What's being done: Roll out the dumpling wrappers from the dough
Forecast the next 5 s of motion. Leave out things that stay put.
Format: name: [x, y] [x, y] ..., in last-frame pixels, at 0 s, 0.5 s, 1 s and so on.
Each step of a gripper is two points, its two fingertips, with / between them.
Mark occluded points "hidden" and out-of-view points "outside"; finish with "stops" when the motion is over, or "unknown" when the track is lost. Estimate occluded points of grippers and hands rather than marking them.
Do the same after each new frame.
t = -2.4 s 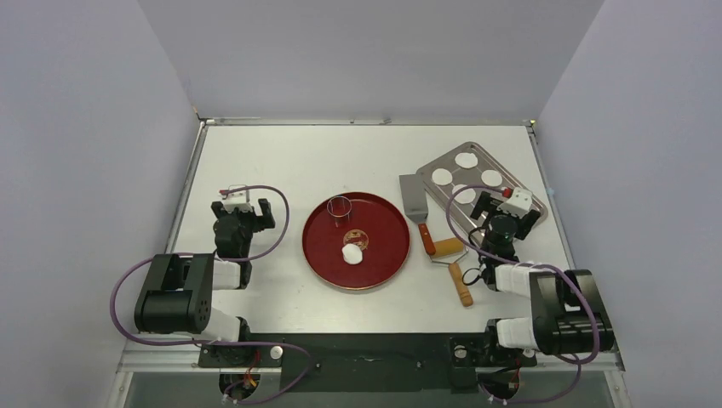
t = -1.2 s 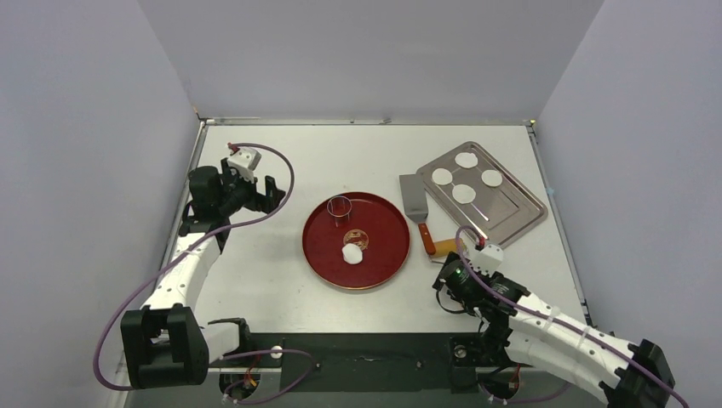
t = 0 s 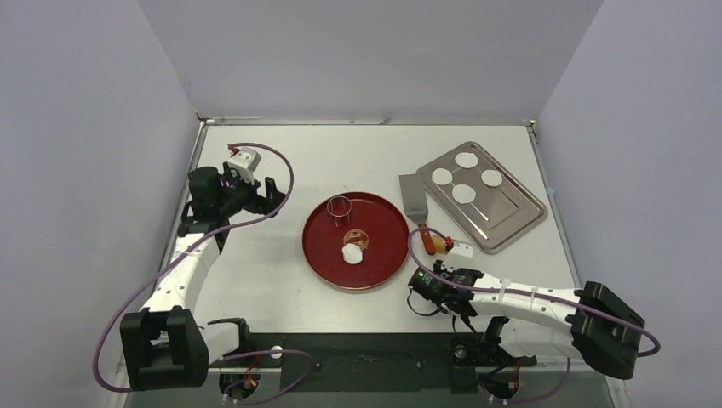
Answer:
wooden dough roller: [449, 267] [443, 265] [438, 264] [436, 265] [439, 267] [441, 271] [442, 275] [436, 281] [427, 274] [415, 275] [409, 281]
left gripper: [269, 178]/[284, 197] [326, 202]/[331, 235] [383, 226]/[377, 273] [428, 242]/[416, 297] [434, 238]/[416, 293] [441, 235]/[424, 289] [446, 235]/[432, 284] [445, 260]/[434, 285] [437, 262]/[427, 277] [423, 265]/[413, 279] [417, 271]/[406, 283]
right gripper: [415, 278]/[435, 267] [428, 278]/[444, 267] [442, 278]/[453, 267] [449, 279]/[457, 269] [447, 280]/[455, 270] [447, 281]/[454, 271] [447, 282]/[454, 271] [452, 282]/[456, 269] [446, 268]/[448, 252] [446, 281]/[451, 248] [419, 274]/[426, 260]

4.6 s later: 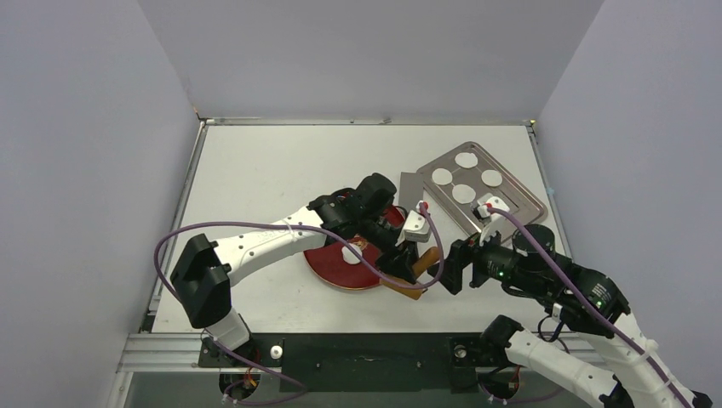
wooden dough roller: [412, 277] [409, 282] [410, 278] [405, 266] [387, 256] [368, 246] [356, 244] [349, 243] [335, 248] [324, 251] [336, 249]
left gripper: [419, 267]/[408, 281] [417, 271]/[406, 283] [417, 267]/[406, 279] [400, 255]/[390, 267] [353, 240]/[344, 251] [311, 226]/[303, 236] [309, 228]/[301, 237] [307, 228]/[299, 236] stops
right gripper: [447, 287]/[453, 248] [418, 274]/[426, 261] [418, 271]/[425, 259] [412, 261]/[416, 249] [393, 250]/[393, 240] [374, 239]/[369, 231] [363, 235]/[356, 228] [359, 232]/[351, 226] [346, 236]/[337, 230] [335, 240]/[326, 233] [351, 237]/[343, 230]

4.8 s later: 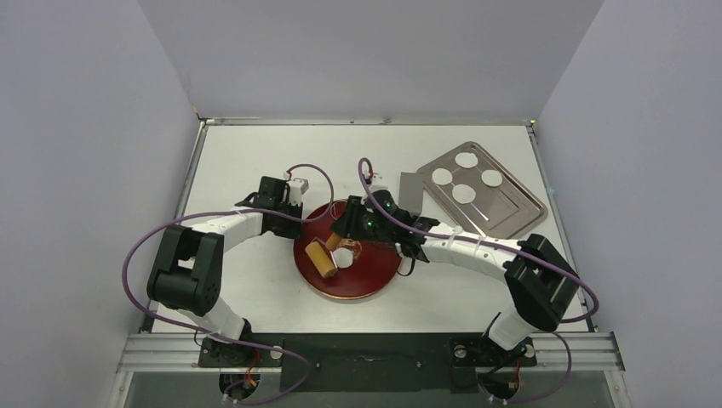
wooden dough roller: [327, 251] [345, 246] [335, 251] [330, 251] [337, 249] [349, 250] [344, 248] [331, 257] [330, 263] [355, 249] [353, 245]
right gripper: [341, 239]/[332, 232] [360, 236]/[354, 228] [350, 240]/[342, 232] [345, 239]/[337, 231] [353, 238]/[345, 229] [366, 240]/[360, 230] [361, 237]/[353, 229] [347, 245]/[339, 237] [343, 250]/[335, 242] [365, 239]/[357, 232] [363, 237]/[355, 229]

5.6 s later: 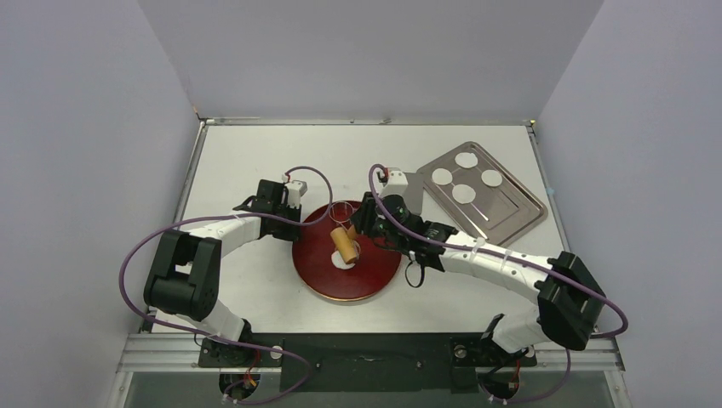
wooden dough roller: [351, 240] [332, 255] [338, 253] [344, 252] [347, 250] [359, 247] [373, 244] [384, 242] [368, 242] [356, 247] [347, 253]
right gripper: [360, 233]/[352, 225] [345, 244]/[337, 237] [349, 246]/[340, 238] [352, 247]/[343, 239] [355, 246]/[346, 238] [366, 243]/[357, 236] [380, 240]/[371, 233] [390, 239]/[381, 232] [375, 237]/[366, 230] [362, 240]/[352, 236] [352, 244]/[341, 242]

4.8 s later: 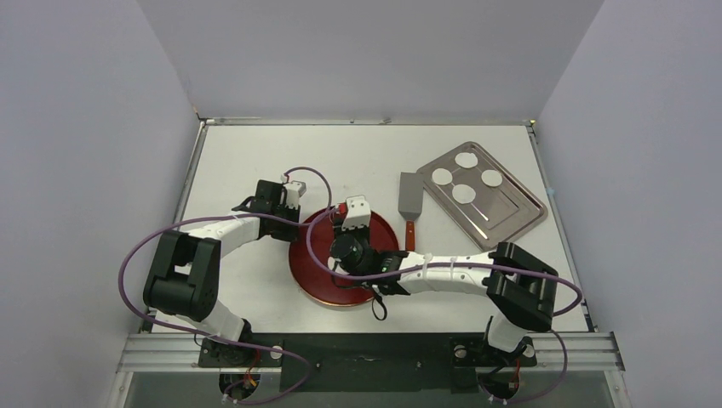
wooden dough roller: [350, 250] [343, 256] [335, 257] [334, 261] [331, 263] [330, 264] [333, 258] [337, 253] [337, 254] [334, 263] [331, 266]
white dough piece: [341, 264] [336, 266] hidden [329, 270] [326, 272] stops
right gripper: [355, 242]/[344, 240] [349, 247]/[337, 245] [335, 246]/[324, 248] [333, 250]/[320, 253] [329, 252]/[315, 257] [328, 253]/[315, 258] [336, 249]/[323, 250] [344, 245]/[332, 243] [345, 248]/[333, 246] [337, 259]/[326, 261] [335, 261]/[322, 264]

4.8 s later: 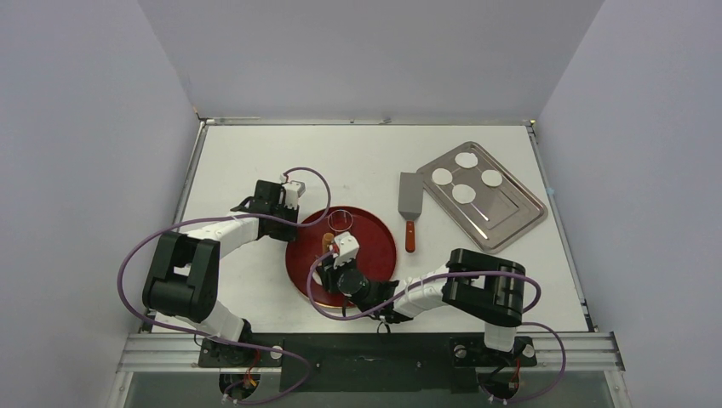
wooden dough roller: [334, 265] [327, 267] [324, 268] [336, 268] [333, 260] [341, 259] [354, 253] [366, 253] [374, 255] [375, 257] [365, 255]
left gripper: [298, 233]/[290, 241] [297, 233]/[289, 241] [298, 234]/[290, 242] [301, 234]/[293, 242] [301, 234]/[293, 242] [301, 234]/[293, 242] [301, 234]/[293, 242] [301, 234]/[293, 242] [304, 233]/[296, 242] [313, 230]/[302, 240] [343, 238]/[335, 251]
right gripper: [337, 260]/[325, 263] [331, 263]/[318, 266] [328, 264]/[316, 268] [343, 262]/[331, 261] [337, 253]/[326, 252] [350, 251]/[340, 248] [369, 247]/[360, 240] [384, 249]/[377, 240] [390, 249]/[382, 240] [389, 247]/[380, 239] [384, 244]/[375, 237]

